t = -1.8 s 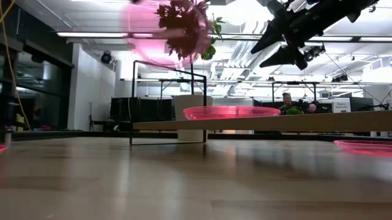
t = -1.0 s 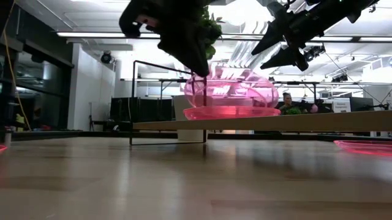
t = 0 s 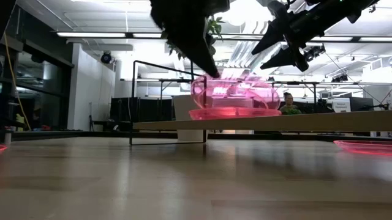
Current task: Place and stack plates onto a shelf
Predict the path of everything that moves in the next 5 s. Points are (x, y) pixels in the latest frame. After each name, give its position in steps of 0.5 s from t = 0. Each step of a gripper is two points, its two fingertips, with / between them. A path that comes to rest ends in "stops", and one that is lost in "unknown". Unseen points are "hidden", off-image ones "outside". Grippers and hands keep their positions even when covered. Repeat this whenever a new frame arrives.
translucent pink plate: (236, 95) (235, 112) stops
translucent pink plate: (377, 147) (377, 147) (377, 147) (377, 147) (377, 147) (373, 147) (329, 145) (318, 144) (318, 144) (318, 144) (306, 142)
robot's left gripper: (218, 78)/(216, 76) (212, 69)/(209, 65) (184, 4)/outside outside outside outside outside outside stops
robot's right gripper: (253, 54)/(261, 67) (251, 50)/(260, 65) (293, 88)/(309, 99) (363, 106)/(380, 109) (371, 130)/(371, 130) (363, 150)/(363, 150) (305, 145)/(305, 145) (297, 110)/(297, 110) (318, 122)/(325, 125) (325, 140)/(341, 148) (333, 145)/(334, 145)

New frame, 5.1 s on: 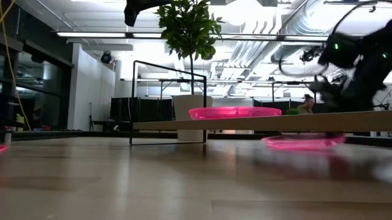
translucent pink plate: (303, 142) (282, 113) (260, 85) (249, 96) (239, 107) (235, 111) stops
translucent pink plate: (1, 149) (1, 149) (1, 149) (1, 149) (1, 149) (1, 149) (1, 149) (1, 149) (1, 149) hidden (144, 7)
robot's left gripper: outside outside outside outside outside outside outside (13, 45)/outside (2, 151)/outside outside (77, 27)/(76, 27)
robot's right gripper: (328, 139)/(328, 139) (298, 82)/(299, 82) (282, 80)/(282, 80) (263, 94)/(263, 94) (258, 94)/(263, 99) (263, 77)/(273, 91) (263, 52)/(269, 69) (263, 54)/(269, 70) (263, 56)/(270, 72) (264, 57)/(271, 73) (265, 59)/(272, 74)

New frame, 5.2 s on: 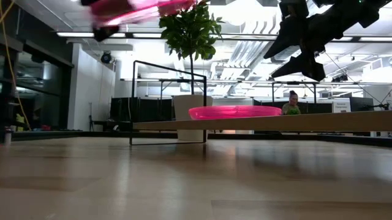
translucent pink plate: (144, 7) (206, 38) (227, 76) (228, 89) (233, 104) (235, 110) stops
robot's left gripper: (139, 22)/(139, 22) (170, 54)/(170, 54) (188, 91)/(188, 91) (192, 99)/(192, 99) (188, 105)/(197, 94) (177, 29)/(184, 14) outside (107, 2)/(107, 2) (102, 16)/(102, 16) (105, 23)/(105, 23) (105, 23)/(105, 23)
robot's right gripper: (265, 59)/(272, 75) (268, 62)/(276, 76) (268, 63)/(276, 78) (269, 64)/(277, 78) (267, 61)/(275, 76) (255, 37)/(260, 54) (250, 14)/(251, 30) (250, 14)/(250, 18) (260, 11)/(260, 11) (289, 8)/(289, 8) (307, 26)/(307, 26)

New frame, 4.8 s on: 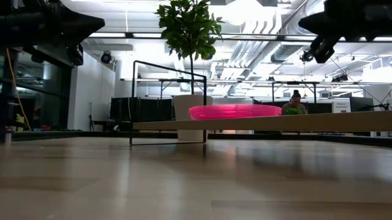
robot's left gripper: (105, 23)/(105, 23) (105, 24)/(105, 24) (99, 53)/(99, 53) (98, 45)/(98, 45) stops
robot's right gripper: (300, 22)/(300, 22) (314, 37)/(314, 37) (316, 51)/(316, 51) stops

